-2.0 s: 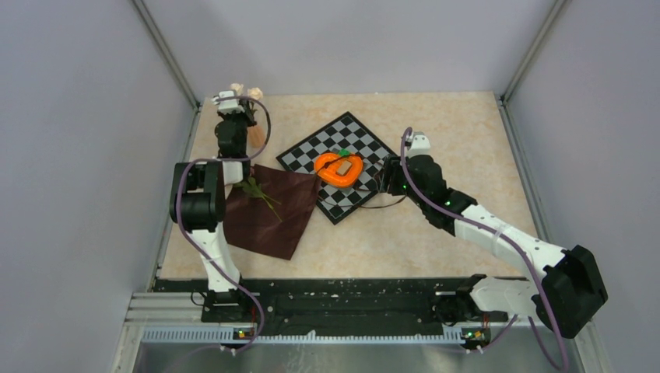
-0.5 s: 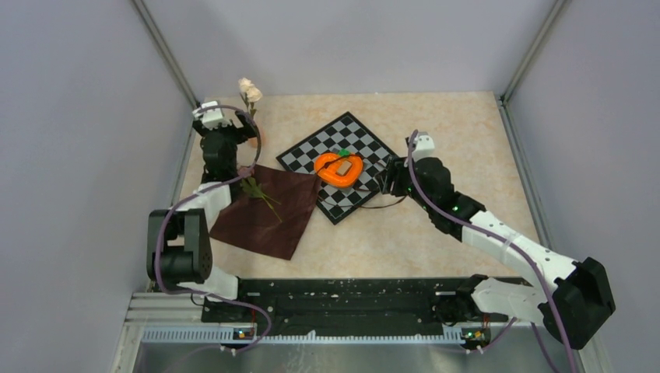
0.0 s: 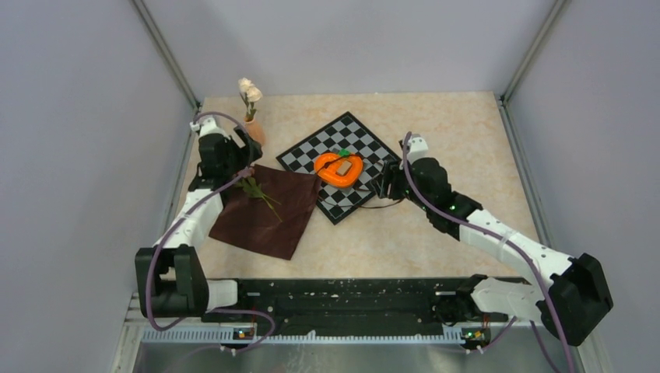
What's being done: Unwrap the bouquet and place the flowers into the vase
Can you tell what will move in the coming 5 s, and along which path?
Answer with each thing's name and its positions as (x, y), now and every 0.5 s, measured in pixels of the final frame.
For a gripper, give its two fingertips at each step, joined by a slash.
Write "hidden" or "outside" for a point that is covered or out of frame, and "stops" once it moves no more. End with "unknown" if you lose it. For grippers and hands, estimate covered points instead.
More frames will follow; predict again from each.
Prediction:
dusty pink rose: (258, 192) (258, 192) (258, 192) (259, 193) (258, 192) (255, 189) (251, 180) (237, 144) (219, 99) (217, 79) (222, 79)
robot's left gripper: (236, 158)/(258, 145) (248, 188)/(261, 178) (258, 195)/(264, 191) (259, 196)/(263, 192) (258, 196)/(260, 195) (257, 191)/(257, 191) (252, 186)/(252, 186) (243, 148)/(243, 148) (225, 106)/(225, 106) (224, 85)/(224, 85) (227, 82)/(227, 82)

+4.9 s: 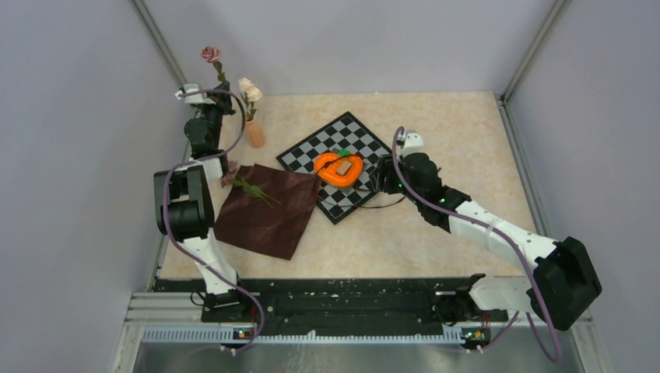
dusty pink rose: (221, 78) (231, 82) (236, 85) (241, 91) (242, 97) (242, 104) stops
robot's left gripper: (227, 82)/(227, 82) (235, 85)/(235, 85) (239, 89)/(239, 89) (243, 97)/(243, 97) (246, 105)/(246, 105) (244, 110)/(250, 110) (237, 112)/(255, 112) (232, 119)/(255, 117) (219, 136)/(242, 126) (229, 185)/(248, 170) (235, 184)/(244, 175)

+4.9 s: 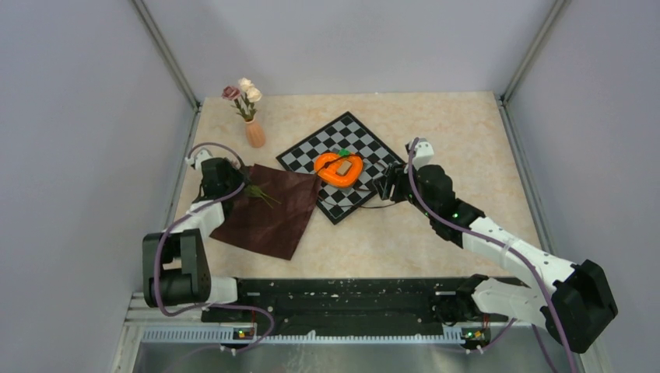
dusty pink rose: (247, 183) (247, 183) (247, 183) (247, 183) (246, 182) (244, 180) (239, 173) (226, 144) (218, 105) (225, 89) (232, 89)
robot's left gripper: (235, 186)/(245, 176) (232, 180)/(239, 173) (234, 174)/(239, 168) (236, 175)/(239, 171) (239, 175)/(241, 174) (237, 168)/(237, 168) (232, 163)/(232, 163) (222, 126)/(222, 126) (211, 85)/(211, 85) (219, 68)/(219, 68) (229, 69)/(229, 69)

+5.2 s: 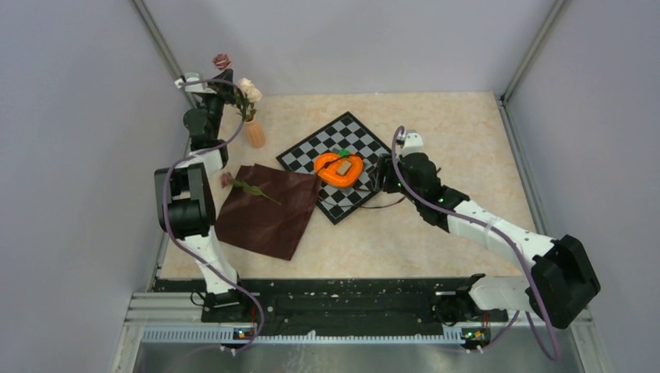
dusty pink rose: (236, 89) (238, 88) (240, 94) (242, 100) (243, 106) (244, 109) (246, 110) stops
robot's left gripper: (230, 69)/(230, 69) (232, 68)/(232, 68) (236, 76)/(236, 76) (238, 84)/(238, 84) (243, 95)/(243, 95) (245, 102)/(248, 102) (243, 102)/(247, 102) (245, 101)/(245, 101) (249, 107)/(249, 107) (249, 108)/(251, 108) (242, 117)/(255, 118)

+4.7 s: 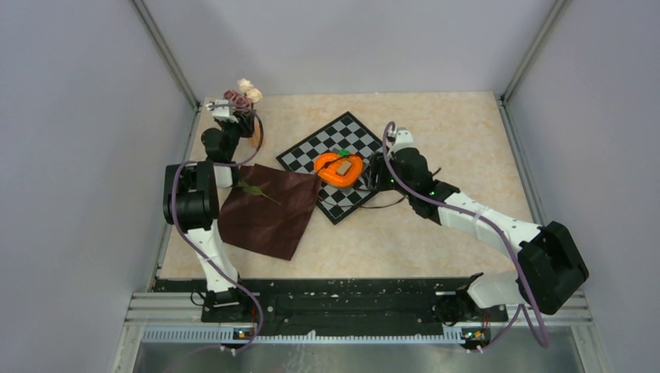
pink rose: (249, 189) (249, 189) (249, 189) (249, 189) (249, 189) (249, 189) (249, 188) (248, 186) (241, 176) (223, 151) (225, 111)
robot's left gripper: (246, 110)/(254, 110) (236, 117)/(253, 117) (222, 142)/(242, 136) (228, 179)/(242, 164) (240, 191)/(248, 176) (241, 192)/(245, 180) (241, 186)/(243, 180) (243, 183)/(243, 183) (235, 171)/(235, 171) (221, 144)/(221, 144) (226, 108)/(226, 108)
robot's right gripper: (362, 173)/(377, 171) (365, 173)/(379, 171) (369, 175)/(383, 172) (369, 179)/(382, 176) (372, 180)/(386, 177) (373, 180)/(387, 177) stops

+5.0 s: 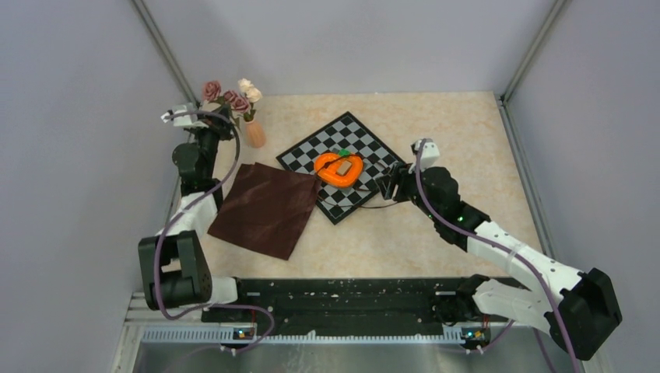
pink rose: (225, 107) (245, 84) (252, 83) (254, 86) (253, 91) (250, 96) (251, 102) (252, 102) (252, 105) (252, 109) (253, 114)
robot's left gripper: (227, 104)/(227, 104) (251, 75)/(251, 75) (258, 78)/(258, 78) (258, 80)/(258, 80) (256, 86)/(256, 86) (252, 92)/(252, 92) (250, 97)/(254, 99) (246, 92)/(254, 94) (250, 94)/(250, 94) (251, 104)/(251, 104) (250, 107)/(254, 109)

